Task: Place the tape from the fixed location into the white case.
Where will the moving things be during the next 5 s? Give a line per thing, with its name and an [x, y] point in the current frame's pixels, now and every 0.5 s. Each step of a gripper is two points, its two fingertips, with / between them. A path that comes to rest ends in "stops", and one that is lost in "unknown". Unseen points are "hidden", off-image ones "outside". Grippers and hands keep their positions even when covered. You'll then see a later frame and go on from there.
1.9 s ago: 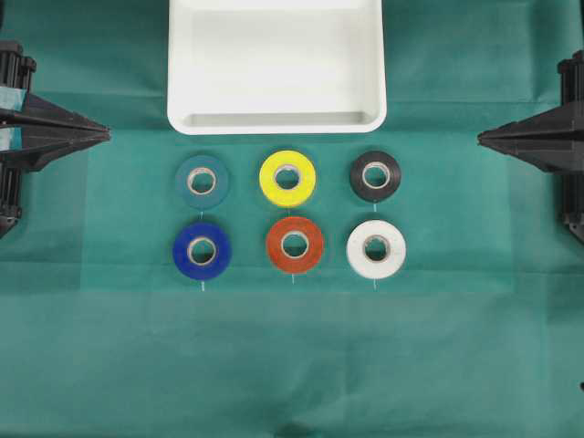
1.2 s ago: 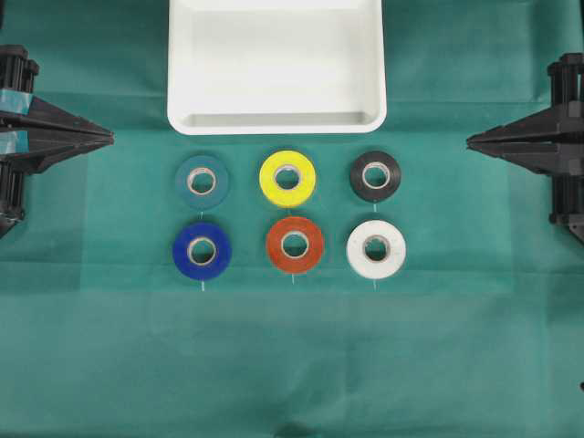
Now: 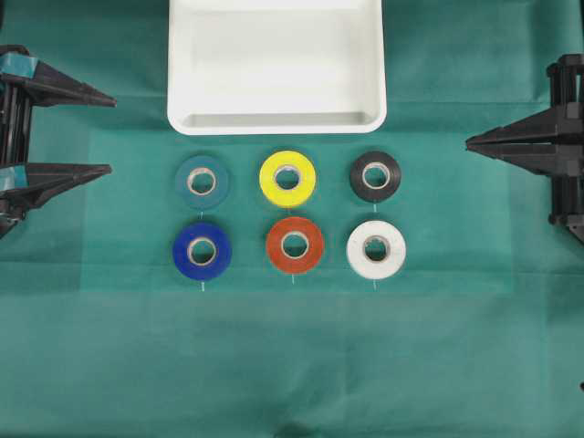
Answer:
left gripper: [117, 102]/[112, 169] [155, 96]/[153, 163] [194, 90]/[194, 157] [253, 88]/[256, 153] [313, 83]/[315, 150] [311, 89]/[313, 154] [304, 100]/[308, 163] [294, 106]/[297, 172] [283, 112]/[287, 180] [279, 110]/[294, 178] [258, 115]/[296, 173]

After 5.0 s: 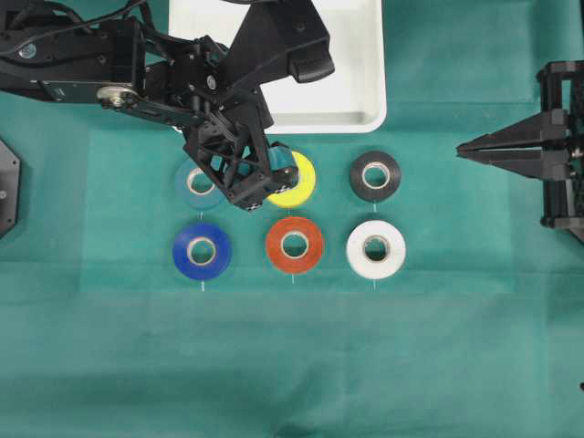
left gripper: [257, 115]/[296, 173] [261, 124]/[301, 180] [266, 133]/[307, 187] [268, 141]/[309, 192] [270, 148]/[310, 197] [273, 154]/[312, 202] [273, 154]/[311, 200] [273, 155]/[307, 196] [275, 157]/[297, 186] stops
right gripper: [457, 148]/[457, 153] [457, 148]/[457, 154] [456, 149]/[456, 154] [455, 149]/[455, 155] [453, 150]/[453, 156] [448, 152]/[448, 159] [443, 155]/[443, 161] stops

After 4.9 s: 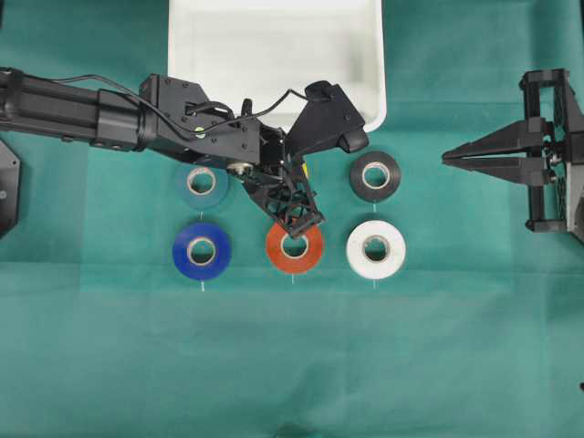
yellow tape roll: [280, 172] [280, 164] [280, 155] [279, 149] [278, 148] [278, 146] [272, 117] [260, 56] [255, 36] [256, 39] [257, 44]
left gripper: [272, 159]/[295, 188] [271, 149]/[295, 180] [271, 140]/[296, 173] [269, 133]/[296, 167] [268, 131]/[296, 166] [268, 130]/[295, 165] [262, 99]/[289, 134] [250, 38]/[277, 73] [245, 18]/[272, 53] [246, 22]/[273, 56] [247, 28]/[274, 60]

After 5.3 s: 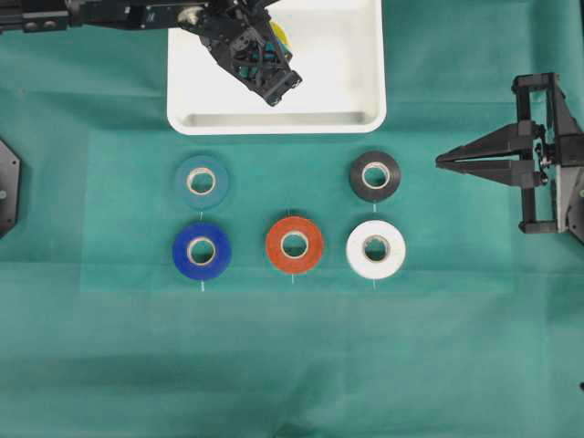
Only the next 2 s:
yellow tape roll: [259, 47] [259, 57] [260, 63] stops
left gripper: [249, 32]/[275, 63] [250, 43]/[274, 72] [249, 39]/[282, 81] stops

